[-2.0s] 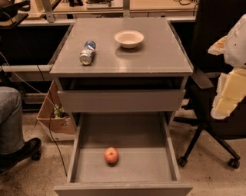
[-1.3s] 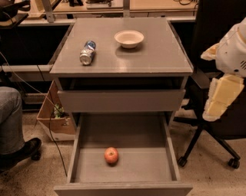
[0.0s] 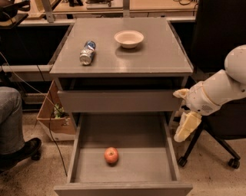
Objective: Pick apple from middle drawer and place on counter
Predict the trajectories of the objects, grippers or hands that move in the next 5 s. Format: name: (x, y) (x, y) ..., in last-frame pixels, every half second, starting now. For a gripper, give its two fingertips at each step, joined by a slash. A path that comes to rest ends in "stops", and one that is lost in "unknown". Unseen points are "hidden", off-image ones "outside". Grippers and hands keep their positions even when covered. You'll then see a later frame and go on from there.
robot gripper: (174, 94)/(177, 140) (167, 104)/(169, 148) (158, 117)/(156, 157) (146, 125)/(143, 162) (134, 131)/(131, 166) (133, 131)/(129, 165) (130, 131)/(125, 162) (127, 135)/(120, 165) (123, 138)/(115, 168) (118, 143)/(110, 168) (110, 147)/(106, 163)

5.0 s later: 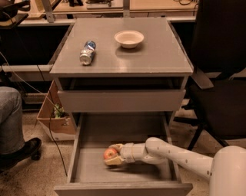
red apple: (111, 155) (114, 154) (124, 148) (137, 137) (142, 131) (143, 117) (144, 98) (141, 76) (138, 58) (139, 51) (144, 52)
robot gripper: (110, 147)/(106, 163) (113, 146)/(109, 161) (123, 140)/(119, 156) (135, 128)/(130, 144) (140, 121)/(135, 139) (140, 107)/(135, 125) (141, 87)/(136, 108) (139, 65)/(133, 86) (136, 46)/(130, 67) (137, 41)/(130, 59) (143, 42)/(135, 58)

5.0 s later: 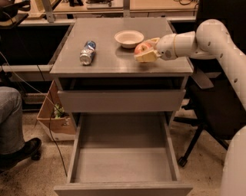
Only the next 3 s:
robot gripper: (143, 42)/(135, 58) (144, 45)/(136, 59) (144, 45)/(136, 59) (150, 47)/(138, 65) (156, 47)/(142, 73) (170, 42)/(158, 76) (183, 36)/(174, 80)

